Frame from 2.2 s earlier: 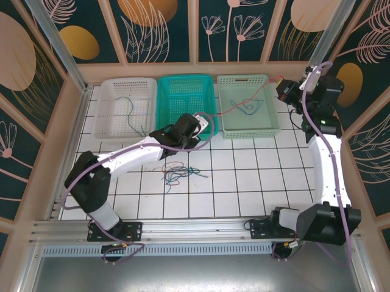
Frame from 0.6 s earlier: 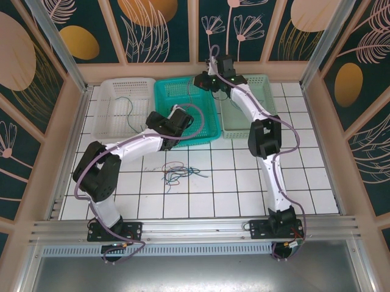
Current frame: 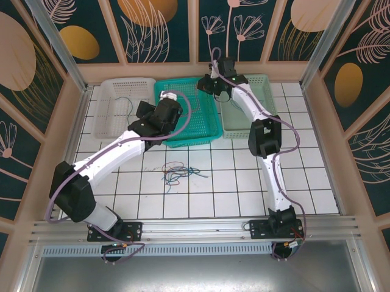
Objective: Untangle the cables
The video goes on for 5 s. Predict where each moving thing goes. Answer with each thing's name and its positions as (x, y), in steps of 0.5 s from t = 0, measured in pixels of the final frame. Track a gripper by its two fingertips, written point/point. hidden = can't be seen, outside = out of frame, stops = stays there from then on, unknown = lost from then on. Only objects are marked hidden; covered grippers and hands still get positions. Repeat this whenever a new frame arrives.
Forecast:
red cable: (194, 108) (195, 114) (200, 114) stops
thin red cable: (174, 172) (174, 172) (174, 172) (174, 172) (174, 172) (175, 171) (175, 169) (180, 167) (187, 168) (190, 169) (193, 170)
blue cable: (178, 176) (178, 176) (178, 176) (178, 176) (178, 176) (178, 174) (178, 171) (184, 169) (191, 170) (194, 172) (197, 173)
green cable: (185, 173) (185, 173) (185, 173) (185, 173) (185, 173) (185, 172) (185, 171) (191, 169) (197, 169) (201, 170) (204, 171)
teal basket: (188, 112) (190, 111) (197, 109) stops
robot's left gripper: (146, 105)/(168, 113) (161, 130)/(177, 135) (164, 137)/(179, 140) (148, 125)/(171, 127) (141, 134)/(162, 134) (149, 138)/(169, 139) (150, 138)/(170, 139) (164, 143)/(178, 147) (187, 150)/(196, 159) (193, 155)/(199, 165) (198, 160)/(203, 171)
robot's right gripper: (197, 87)/(199, 87) (195, 94)/(202, 97) (197, 97)/(205, 101) (190, 87)/(200, 86) (189, 161)/(197, 156) (188, 172)/(195, 166) (190, 172)/(193, 169) (198, 167)/(198, 167) (204, 168)/(204, 168) (207, 170)/(207, 170) (209, 171)/(209, 171)

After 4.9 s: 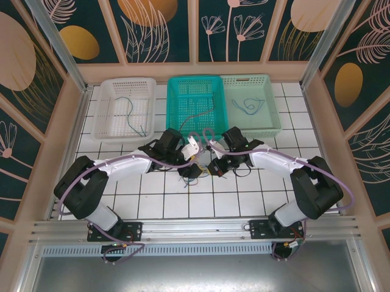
robot's left gripper: (197, 159)/(202, 170) (200, 165)/(202, 171) (200, 163)/(201, 163) (193, 152)/(198, 159) (185, 158)/(193, 168) (187, 164)/(193, 171) (190, 160)/(191, 163) (189, 160)/(194, 168) (190, 163)/(191, 165) (190, 158)/(190, 158) (186, 151)/(186, 151)
robot's right gripper: (209, 171)/(209, 171) (209, 170)/(210, 170) (210, 169)/(210, 169) (213, 165)/(213, 165) (214, 165)/(214, 165) (214, 165)/(214, 165) (214, 165)/(214, 164) (215, 164)/(215, 164) (215, 164)/(215, 164) (215, 165)/(215, 165) (217, 168)/(217, 168)

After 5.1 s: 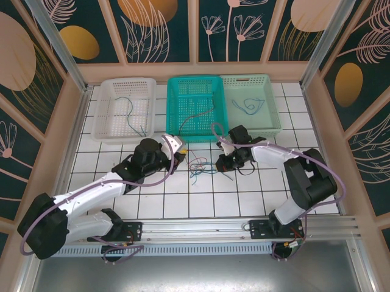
thin red cable: (196, 164) (193, 156) (195, 149) (197, 143) (197, 143) (197, 141) (196, 135) (196, 133) (202, 121) (199, 106) (197, 100)
robot's left gripper: (186, 151)/(186, 151) (181, 147)/(181, 147) (183, 140)/(183, 140) (186, 138)/(186, 138) (186, 137)/(186, 137) (183, 134)/(183, 134) (176, 137)/(176, 137) (169, 138)/(170, 139) (168, 132)/(172, 134) (164, 126)/(177, 131) (163, 129)/(177, 134)
robot's right gripper: (217, 169)/(218, 169) (218, 171)/(218, 171) (216, 168)/(219, 168) (215, 158)/(224, 156) (202, 165)/(211, 160) (201, 165)/(201, 165) (209, 150)/(210, 150) (219, 145)/(219, 145) (217, 127)/(217, 127) (211, 114)/(211, 114) (206, 104)/(206, 104)

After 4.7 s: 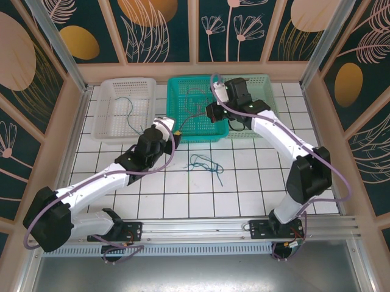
thin red cable: (197, 102) (197, 100) (199, 98) (202, 93) (202, 89) (201, 89) (201, 91) (203, 100) (205, 112) (206, 121) (205, 129)
robot's left gripper: (164, 127)/(177, 132) (161, 127)/(180, 132) (166, 112)/(180, 109) (182, 108)/(186, 105) (189, 105)/(189, 103) (196, 103)/(195, 102) (199, 101)/(198, 99) (200, 103)/(200, 103) (183, 100)/(183, 100) (162, 102)/(177, 109) (173, 93)/(191, 101)
robot's right gripper: (208, 111)/(208, 111) (203, 103)/(203, 103) (209, 105)/(209, 105) (213, 103)/(213, 103) (213, 100)/(213, 100) (212, 100)/(212, 100) (211, 103)/(211, 103) (214, 105)/(214, 105) (221, 122)/(221, 122) (220, 131)/(220, 131) (217, 127)/(217, 127)

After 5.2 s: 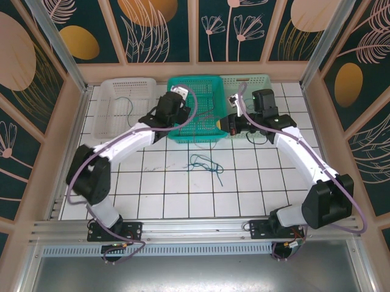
thin red cable: (205, 133) (205, 132) (205, 132) (205, 132) (206, 130) (207, 127) (206, 113) (201, 88) (187, 71) (190, 106) (192, 113)
robot's left gripper: (168, 101)/(184, 107) (167, 96)/(184, 100) (199, 118)/(208, 121) (201, 116)/(209, 119) (204, 116)/(209, 119) (201, 118)/(202, 119) (184, 114)/(185, 113) (164, 112)/(171, 105) (154, 117)/(164, 110) (152, 121)/(163, 114) (152, 123)/(165, 117)
robot's right gripper: (218, 124)/(218, 124) (218, 121)/(218, 121) (216, 121)/(216, 121) (217, 121)/(217, 121) (216, 119)/(216, 119) (220, 115)/(220, 115) (219, 113)/(219, 113) (215, 71)/(215, 71) (206, 67)/(206, 67) (200, 107)/(200, 107) (196, 108)/(208, 108)

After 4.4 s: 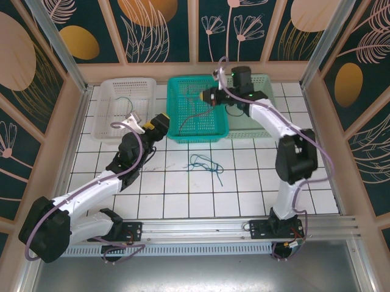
thin red cable: (190, 105) (192, 112) (193, 119) (194, 126) stops
blue cable: (202, 164) (202, 164) (202, 164) (202, 164) (200, 164) (200, 161) (206, 145) (214, 125) (231, 108) (251, 104) (254, 116)
robot's left gripper: (153, 121)/(164, 114) (152, 122)/(164, 116) (153, 127)/(169, 123) (155, 130)/(172, 126) (155, 130)/(172, 126) (155, 131)/(172, 127) (160, 133)/(175, 131) (167, 134)/(181, 134) stops
robot's right gripper: (201, 95)/(201, 95) (197, 111)/(207, 111) (206, 122)/(213, 120) (211, 162)/(219, 160) (210, 165)/(216, 164) (211, 161)/(211, 161) (214, 151)/(214, 151) (218, 133)/(218, 132) (245, 109)/(245, 109) (263, 105)/(263, 105) (253, 105)/(265, 109)

